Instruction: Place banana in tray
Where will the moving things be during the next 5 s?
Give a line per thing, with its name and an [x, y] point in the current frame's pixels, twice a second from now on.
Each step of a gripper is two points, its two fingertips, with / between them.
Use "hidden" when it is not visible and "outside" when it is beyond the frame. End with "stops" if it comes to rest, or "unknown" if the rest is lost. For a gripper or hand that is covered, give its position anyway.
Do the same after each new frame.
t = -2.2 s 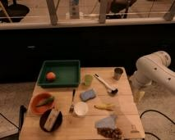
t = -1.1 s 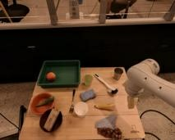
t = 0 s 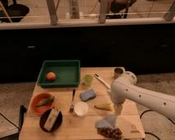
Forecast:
yellow banana: [105, 107] [105, 107] [105, 107] [105, 107] [105, 107] [105, 107] [105, 107] [105, 107] [105, 109] [105, 111] [106, 111]
robot's right gripper: [117, 114]/[110, 96] [116, 117]/[108, 99] [115, 119]/[108, 101] [115, 119]/[107, 102] [115, 120]/[107, 102] [116, 120]/[107, 103] [116, 121]/[108, 103] [115, 121]/[108, 104] [114, 119]/[108, 106] [112, 115]/[110, 110] [112, 115]/[110, 110]

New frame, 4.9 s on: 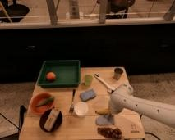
yellow banana: [106, 112] [105, 109] [103, 106] [102, 106] [102, 106] [102, 106] [103, 103] [103, 103] [103, 103] [103, 102] [103, 101]
blue-grey folded cloth: [105, 120] [104, 119] [103, 116] [102, 115] [102, 116] [103, 117] stops
robot's right gripper: [112, 115]/[111, 111] [111, 110]/[111, 109] [111, 112]/[107, 102] [108, 107]/[105, 102] [112, 114]/[104, 98] [113, 115]/[105, 97] [112, 113]/[104, 95] [111, 110]/[104, 92] [107, 107]/[100, 91] [102, 104]/[100, 97] [102, 101]/[101, 100]

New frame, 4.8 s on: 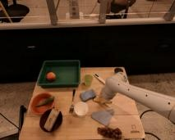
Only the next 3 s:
yellow banana: [103, 101] [104, 100] [105, 98] [105, 95] [102, 92] [98, 89] [95, 87]
robot's right gripper: [102, 102]/[101, 100] [104, 101]/[103, 100] [104, 98]/[104, 97] [102, 94]/[102, 93] [101, 93]/[100, 91] [98, 90]/[97, 89] [93, 87]/[93, 86]

